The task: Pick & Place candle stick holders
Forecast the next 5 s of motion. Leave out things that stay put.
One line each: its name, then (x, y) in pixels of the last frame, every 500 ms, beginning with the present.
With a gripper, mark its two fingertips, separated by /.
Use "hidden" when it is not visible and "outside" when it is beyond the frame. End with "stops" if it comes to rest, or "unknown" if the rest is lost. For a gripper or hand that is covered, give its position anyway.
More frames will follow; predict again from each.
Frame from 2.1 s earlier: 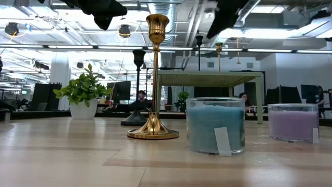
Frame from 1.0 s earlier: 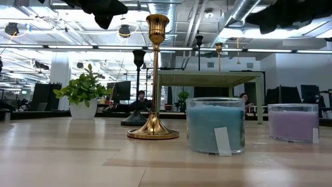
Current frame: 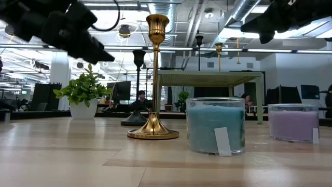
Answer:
black candlestick holder: (137, 88) (137, 88) (137, 88) (137, 88) (137, 88) (137, 88) (137, 88) (137, 88) (140, 87) (146, 70) (152, 47)
robot's left gripper: (112, 59)/(112, 59) (104, 70)/(104, 70) (105, 72)/(105, 71) (115, 73)/(112, 69) (134, 83)/(131, 81) (137, 97)/(135, 97) (141, 102)/(140, 101) (141, 112)/(141, 111) (142, 108)/(142, 108) (160, 93)/(160, 93) (156, 63)/(156, 63)
robot's right gripper: (241, 29)/(241, 29) (241, 29)/(241, 29) (241, 29)/(241, 29) (241, 29)/(241, 29) (241, 29)/(241, 29) (241, 29)/(241, 29) (241, 29)/(241, 29) (241, 29)/(241, 29) (241, 29)/(241, 29) (234, 28)/(234, 28) (208, 29)/(208, 29)

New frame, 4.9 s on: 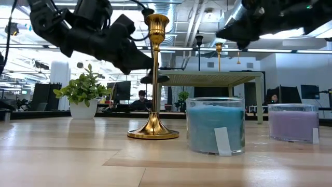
black candlestick holder: (153, 47) (151, 48) (149, 48) (149, 49) (149, 49) (149, 48) (149, 48) (147, 50) (149, 56) (162, 53) (181, 36)
robot's left gripper: (158, 65)/(158, 65) (155, 65)/(155, 64) (154, 67)/(154, 67) (154, 68)/(154, 68) (154, 68)/(154, 67) (154, 67)/(154, 67) (155, 66)/(154, 66) (154, 68)/(154, 68) (155, 64)/(155, 63) (151, 57)/(151, 55) (136, 45)/(136, 44)
robot's right gripper: (215, 34)/(215, 34) (187, 36)/(187, 36) (159, 44)/(160, 48) (148, 32)/(149, 37) (147, 36)/(148, 40) (147, 37)/(147, 38) (146, 32)/(146, 34) (139, 41)/(139, 42) (144, 41)/(144, 41) (149, 51)/(149, 51) (167, 35)/(167, 35)

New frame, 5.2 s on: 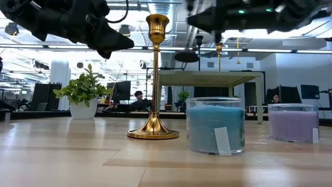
black candlestick holder: (188, 30) (196, 39) (200, 45) (202, 49) stops
robot's right gripper: (187, 20)/(187, 20) (198, 30)/(198, 30) (197, 39)/(197, 39) (199, 45)/(199, 45) (198, 49)/(200, 51) (217, 40)/(218, 41) (246, 44)/(245, 47) (273, 73)/(271, 78) (288, 83)/(289, 89) (287, 92)/(288, 98) (288, 96)/(289, 98)

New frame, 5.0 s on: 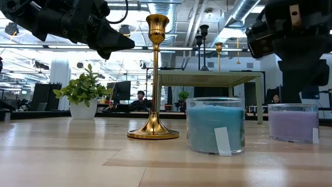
purple candle in glass jar: (294, 123) (296, 124) (304, 118) (272, 97) (240, 75) (205, 57) (184, 50) (178, 54) (171, 54) (164, 53) (166, 40)
robot's left gripper: (134, 45)/(133, 43) (134, 45)/(133, 43) (134, 45)/(133, 43) (134, 45)/(133, 43) (134, 45)/(133, 43) (132, 39)/(131, 37) (134, 32)/(131, 30) (137, 38)/(137, 34) (133, 61)/(133, 61) (143, 33)/(143, 33) (125, 52)/(125, 52)
robot's right gripper: (288, 96)/(289, 98) (303, 109)/(304, 113) (303, 111)/(303, 111) (292, 108)/(292, 108) (247, 69)/(247, 69) (204, 50)/(204, 50) (193, 51)/(193, 51) (180, 52)/(180, 52) (164, 69)/(164, 69) (161, 54)/(161, 54) (171, 28)/(171, 28)

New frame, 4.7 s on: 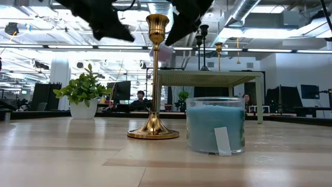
purple candle in glass jar: (161, 52) (167, 43) (169, 50) (172, 51) (173, 50) (171, 56) (171, 58) (174, 59) (174, 59) (175, 62) (175, 65)
robot's left gripper: (134, 40)/(134, 40) (124, 54)/(124, 54) stops
robot's right gripper: (166, 45)/(166, 45) (170, 18)/(170, 18) (171, 44)/(171, 44) (176, 48)/(176, 48) (175, 47)/(175, 47) (172, 53)/(172, 53) (173, 54)/(173, 54) (175, 55)/(175, 55) (175, 55)/(175, 55) (176, 64)/(176, 64) (176, 65)/(177, 65)

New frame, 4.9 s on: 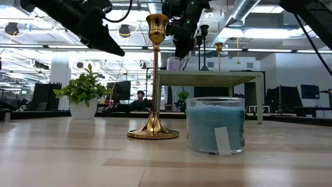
purple candle in glass jar: (175, 65) (176, 66) (176, 66) (176, 66) (176, 66) (177, 67) (178, 69) (181, 72) stops
robot's right gripper: (175, 65)/(175, 65) (175, 58)/(175, 58) (179, 41)/(179, 41) (177, 43)/(177, 43) (175, 67)/(175, 67) (173, 68)/(173, 68) (174, 69)/(174, 69) (175, 70)/(175, 70) (175, 71)/(175, 71) (182, 60)/(182, 60) (208, 42)/(208, 42)

